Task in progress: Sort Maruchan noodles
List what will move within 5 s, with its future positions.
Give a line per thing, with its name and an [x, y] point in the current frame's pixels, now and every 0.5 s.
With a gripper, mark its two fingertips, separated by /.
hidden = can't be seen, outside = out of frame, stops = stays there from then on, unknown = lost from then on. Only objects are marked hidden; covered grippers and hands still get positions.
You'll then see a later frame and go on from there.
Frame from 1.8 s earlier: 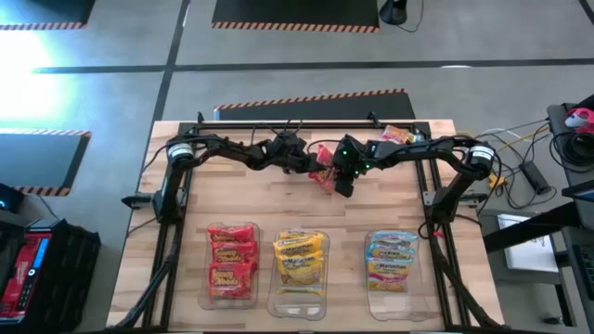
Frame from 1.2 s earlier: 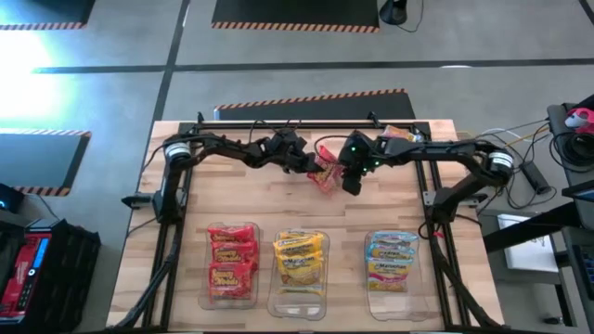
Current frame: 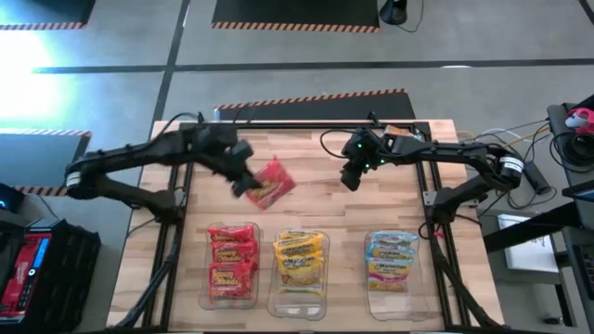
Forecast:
red noodle packet: [269, 184] [228, 255] [231, 271] [233, 281] [232, 283] stops
robot's left gripper: [262, 181]/[264, 185] [218, 246]/[219, 252] [220, 265]/[220, 271] [228, 277]/[229, 283] [224, 280]/[226, 286] [225, 284]/[227, 290] [222, 287]/[226, 295] [215, 281]/[219, 292] [237, 236]/[246, 244] [270, 188]/[280, 192] [271, 158]/[282, 163]
robot's right gripper: [341, 173]/[343, 168] [341, 177]/[343, 173] [341, 180]/[344, 177] [341, 181]/[344, 177] [342, 181]/[344, 177] [342, 181]/[344, 177] [342, 181]/[344, 177] [342, 179]/[344, 175] [368, 154]/[371, 150] [398, 143]/[401, 139] [399, 145]/[403, 141]

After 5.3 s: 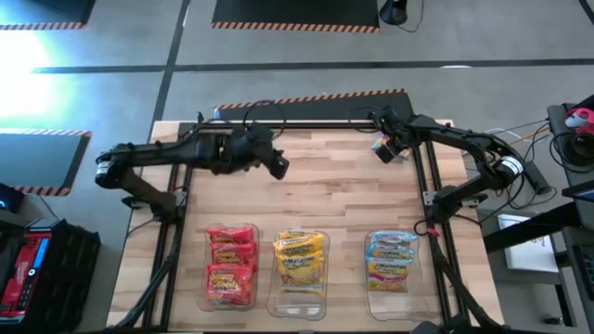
blue and pink noodle packet: [395, 142] [392, 143] [378, 148] [352, 160] [347, 162] [347, 162] [349, 162] [344, 164] stops
robot's left gripper: [272, 144]/[282, 151] [277, 124]/[286, 130] [279, 121]/[287, 128] [299, 134]/[304, 140] [302, 143]/[307, 149] [302, 143]/[307, 149] [302, 143]/[307, 149] [302, 143]/[307, 149] [301, 144]/[306, 150] [295, 151]/[299, 157] [296, 154]/[301, 160]
robot's right gripper: [395, 146]/[399, 143] [393, 150]/[398, 147] [381, 159]/[385, 157] [349, 159]/[352, 157] [355, 157]/[355, 152] [354, 165]/[353, 161] [353, 172]/[357, 170] [341, 161]/[343, 157] [343, 169]/[343, 164] [344, 167]/[348, 165] [346, 164]/[348, 160]

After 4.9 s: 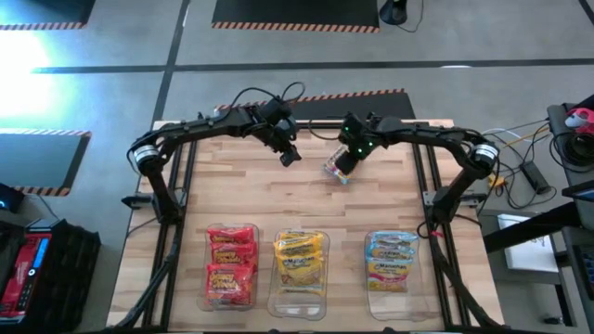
blue and pink noodle packet: [343, 164] [343, 165] [342, 166] [338, 161] [335, 159] [333, 162] [332, 169] [332, 173] [330, 176] [329, 179] [330, 181]
robot's left gripper: [296, 152]/[300, 158] [306, 153]/[310, 158] [305, 152]/[310, 156] [306, 148]/[312, 151] [315, 149]/[321, 152] [313, 151]/[319, 153] [310, 155]/[316, 158] [310, 160]/[317, 163] [309, 165]/[315, 168] [310, 169]/[316, 172] [310, 170]/[316, 173]
robot's right gripper: [343, 162]/[346, 159] [352, 170]/[354, 167] [353, 175]/[356, 172] [351, 175]/[353, 173] [342, 164]/[344, 162] [341, 165]/[343, 162] [342, 178]/[345, 176] [344, 184]/[346, 182] [339, 181]/[341, 179] [335, 185]/[337, 182] [336, 188]/[338, 186]

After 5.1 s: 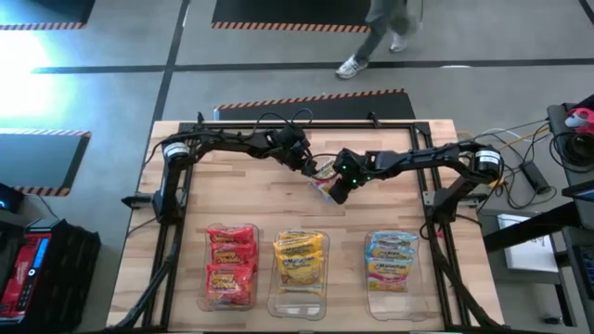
blue and pink noodle packet: [330, 181] [332, 181] [333, 182] [333, 182] [333, 182] [333, 185] [333, 189] [335, 190] [340, 188] stops
robot's left gripper: [310, 170]/[316, 173] [313, 172]/[319, 175] [320, 174]/[326, 178] [322, 174]/[328, 178] [329, 181]/[332, 183] [329, 185]/[331, 187] [326, 187]/[326, 191] [330, 188]/[328, 193] [334, 186]/[333, 191] stops
robot's right gripper: [336, 189]/[338, 187] [339, 193]/[341, 191] [338, 193]/[340, 190] [335, 191]/[337, 189] [336, 192]/[338, 189] [341, 183]/[342, 180] [346, 183]/[350, 176] [345, 188]/[349, 177] [345, 190]/[347, 178] [345, 190]/[346, 181] [345, 188]/[346, 183]

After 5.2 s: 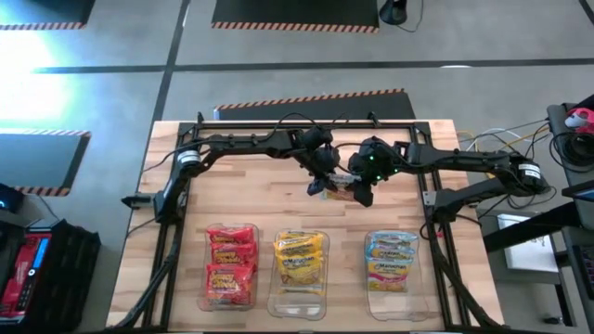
blue and pink noodle packet: [342, 187] [350, 190] [353, 195] [364, 223] [382, 255] [394, 276] [395, 281] [396, 286] [396, 290] [395, 292] [395, 295]
robot's left gripper: [338, 183]/[337, 190] [331, 168]/[330, 177] [324, 164]/[325, 172] [319, 157]/[320, 165] [317, 150]/[322, 158] [314, 154]/[322, 162] [313, 154]/[322, 162] [312, 154]/[320, 162] [310, 151]/[318, 160] [300, 144]/[308, 152] [241, 139]/[251, 146]
robot's right gripper: [346, 189]/[347, 183] [353, 192]/[354, 187] [356, 192]/[357, 186] [366, 220]/[366, 214] [393, 257]/[390, 251] [404, 281]/[399, 274] [403, 291]/[399, 284] [400, 286]/[398, 279] [408, 290]/[404, 281] [404, 257]/[401, 246] [396, 220]/[395, 209]

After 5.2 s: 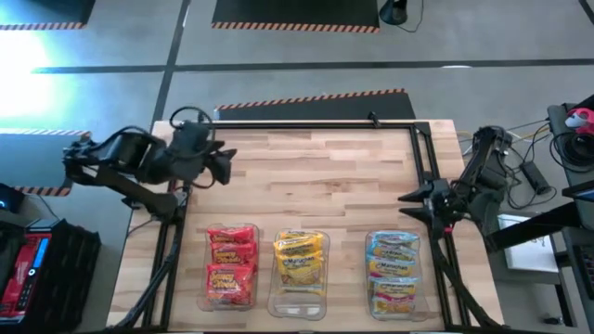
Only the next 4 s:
robot's left gripper: [227, 142]/[237, 148] [231, 168]/[240, 173] [254, 184]/[258, 189] [252, 191]/[255, 196] [248, 196]/[251, 201] [243, 201]/[248, 206] [247, 196]/[250, 201] [240, 187]/[240, 191] [229, 178]/[225, 180]
robot's right gripper: [394, 216]/[394, 205] [388, 208]/[388, 198] [384, 211]/[385, 202] [384, 206]/[385, 197] [384, 206]/[385, 198] [384, 206]/[385, 198] [388, 202]/[389, 194] [388, 188]/[390, 182] [392, 164]/[397, 160]

